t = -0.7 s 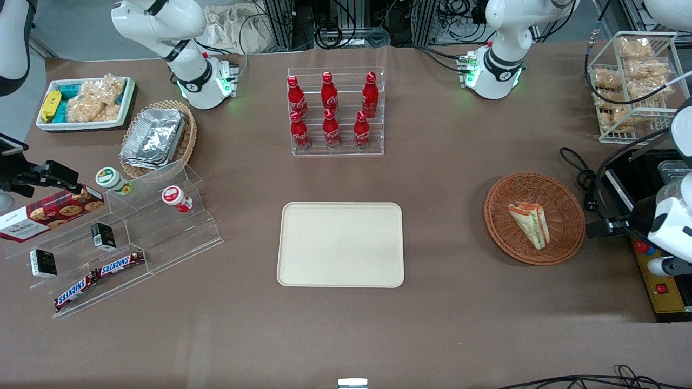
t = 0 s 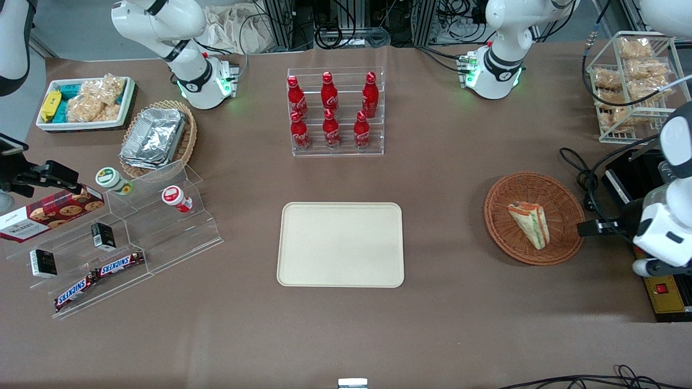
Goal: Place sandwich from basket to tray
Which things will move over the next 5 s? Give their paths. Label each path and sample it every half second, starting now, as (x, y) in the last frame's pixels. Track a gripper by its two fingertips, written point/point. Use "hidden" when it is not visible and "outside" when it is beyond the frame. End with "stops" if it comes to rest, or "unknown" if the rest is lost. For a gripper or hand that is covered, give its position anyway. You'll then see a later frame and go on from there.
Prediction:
wrapped triangular sandwich: (530, 224) (530, 224) (530, 224) (535, 222) (540, 221) (547, 222) (554, 224) hidden hidden hidden hidden
gripper: (580, 239)/(621, 233) (543, 233)/(576, 222) (521, 237)/(548, 223) (521, 237)/(545, 223) (526, 226)/(536, 220) (551, 223)/(562, 218) (514, 231)/(521, 229) (399, 237)/(405, 238) (382, 243)/(388, 244) (376, 244)/(392, 246) (397, 246)/(430, 245)

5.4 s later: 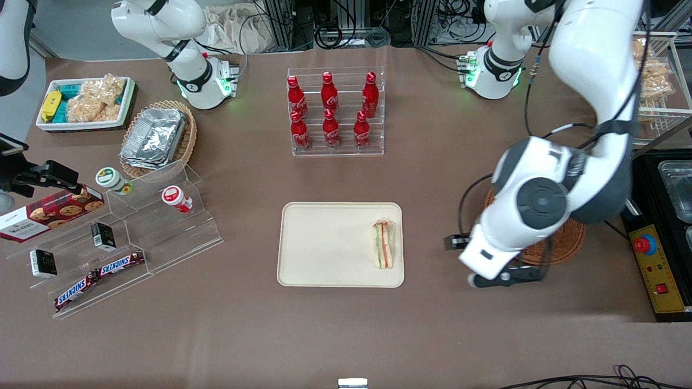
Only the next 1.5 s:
gripper: (456, 252)/(493, 248) (538, 240)/(582, 237) (564, 233)/(609, 228) (588, 224)/(633, 218)

